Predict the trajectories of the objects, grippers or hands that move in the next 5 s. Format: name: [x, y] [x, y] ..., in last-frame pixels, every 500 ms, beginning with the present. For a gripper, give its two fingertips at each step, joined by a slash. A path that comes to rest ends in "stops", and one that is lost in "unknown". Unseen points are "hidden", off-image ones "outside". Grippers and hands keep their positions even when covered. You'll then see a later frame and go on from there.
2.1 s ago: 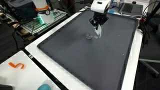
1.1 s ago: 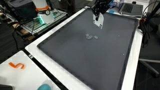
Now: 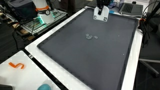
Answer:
white scraper with markers: [101, 14] [102, 15] [102, 16] [102, 17] [102, 17] [104, 17] [105, 17] [106, 18] [108, 19] [107, 19] [106, 19]
gripper: [99, 15]/[100, 15] [101, 16]/[101, 16] [100, 17]/[100, 17] [101, 17]/[101, 17] [101, 17]/[101, 18] [102, 18]/[102, 18] [103, 17]/[103, 17] [105, 18]/[106, 18] [106, 19]/[107, 19] stops

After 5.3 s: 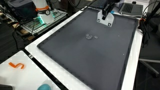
white scraper with markers: [105, 19] [102, 20] [101, 22] [101, 23] [102, 26] [101, 30] [99, 30] [98, 28] [98, 26] [97, 21] [96, 17]
gripper: [103, 20]/[103, 19] [100, 21]/[100, 21] [99, 22]/[99, 22] [98, 23]/[99, 23] [99, 26]/[99, 26] [97, 29]/[98, 29] [96, 30]/[97, 29] [95, 29]/[96, 28] [95, 27]/[95, 26] [94, 24]/[94, 24] [93, 19]/[93, 19]

